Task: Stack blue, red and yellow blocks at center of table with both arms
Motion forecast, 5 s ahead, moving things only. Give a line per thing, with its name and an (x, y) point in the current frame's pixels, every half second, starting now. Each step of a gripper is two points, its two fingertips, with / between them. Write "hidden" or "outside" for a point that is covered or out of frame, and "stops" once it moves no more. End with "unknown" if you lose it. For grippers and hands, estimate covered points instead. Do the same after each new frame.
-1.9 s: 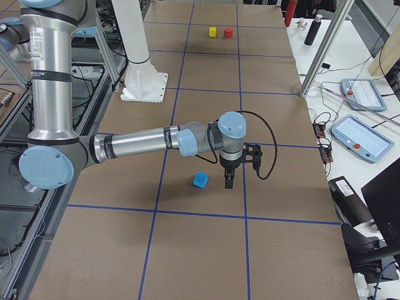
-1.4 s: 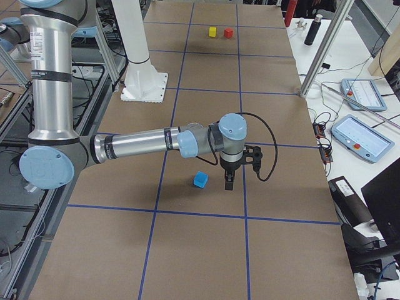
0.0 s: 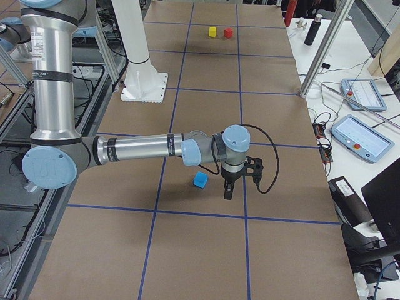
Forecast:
blue block: (200, 179) (200, 179) (200, 179) (200, 179) (200, 179) (200, 180) (201, 179) (203, 176) (216, 154) (226, 126) (230, 102)
robot's right gripper: (229, 177)/(227, 196) (228, 180)/(227, 200) (221, 174)/(219, 193) (208, 162)/(205, 180) (202, 166)/(199, 183) (204, 169)/(199, 185) (205, 170)/(199, 185) (204, 173)/(200, 183) (218, 150)/(215, 158) (230, 112)/(228, 119) (230, 90)/(230, 97)

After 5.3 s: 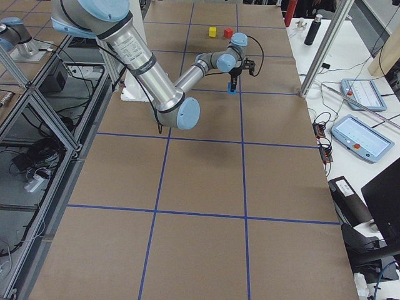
robot's left gripper: outside/(226, 0) outside/(226, 0) outside/(226, 0) outside/(226, 0) outside/(226, 0) outside/(226, 0) outside/(226, 0) outside/(226, 0) outside/(226, 4) (228, 13)/(228, 19) (228, 21)/(232, 27)
robot's right gripper: (232, 85)/(232, 91) (228, 82)/(227, 88) (226, 83)/(225, 89) (225, 85)/(225, 91) (227, 85)/(226, 90) (227, 84)/(226, 90) (227, 84)/(226, 90) (227, 83)/(227, 90) (228, 79)/(228, 89) (226, 88)/(225, 100) (224, 98)/(221, 110)

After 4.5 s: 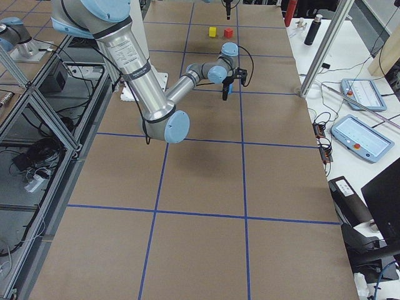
red block: (228, 33) (228, 33) (228, 33) (228, 33) (231, 34) (234, 35) (235, 41) (231, 59) (229, 72) (230, 77) (230, 80)
robot's left gripper: (228, 12)/(228, 18) (228, 20)/(232, 26) (226, 28)/(231, 34) (225, 28)/(229, 34) (225, 29)/(229, 35) (227, 32)/(229, 35) (232, 38)/(234, 41) (227, 56)/(227, 60) (228, 72)/(228, 77) (229, 76)/(228, 81) (228, 76)/(227, 81)
robot's right gripper: (226, 87)/(225, 99) (224, 98)/(221, 110) (225, 102)/(222, 113) (225, 103)/(222, 114) (225, 104)/(223, 116) (226, 106)/(223, 117) (224, 114)/(221, 126) (223, 129)/(222, 141) (220, 140)/(219, 153) (219, 142)/(218, 156) (219, 143)/(218, 157)

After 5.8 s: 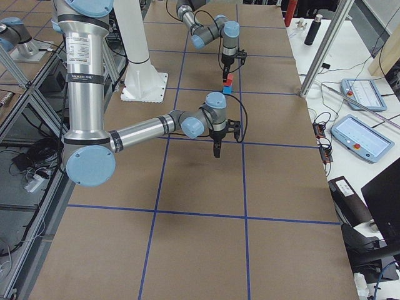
robot's left gripper: (226, 77)/(225, 82) (226, 77)/(225, 82) (227, 77)/(225, 82) (227, 78)/(226, 83) (227, 78)/(226, 83) (227, 78)/(226, 83) (227, 78)/(226, 83) (227, 78)/(226, 83) (227, 77)/(226, 83) (228, 73)/(226, 82) (226, 56)/(224, 64)

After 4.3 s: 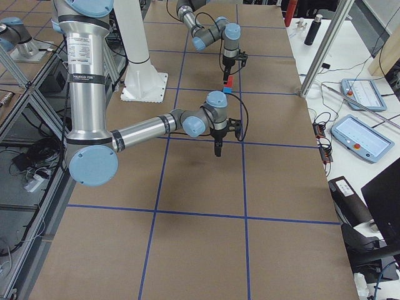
robot's left gripper: (228, 74)/(225, 83) (228, 63)/(226, 71) (223, 42)/(220, 49) (223, 25)/(220, 32) (221, 23)/(217, 29) (218, 23)/(216, 29) (217, 24)/(216, 30) (216, 26)/(214, 32) (214, 28)/(212, 34) stops

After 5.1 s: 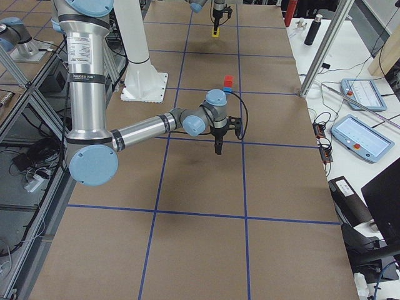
yellow block: (215, 32) (221, 32) (225, 46) (229, 61) (232, 73) stops
robot's left gripper: (216, 30)/(215, 34) (224, 38)/(223, 41) (227, 59)/(227, 64) (232, 70)/(232, 75) stops

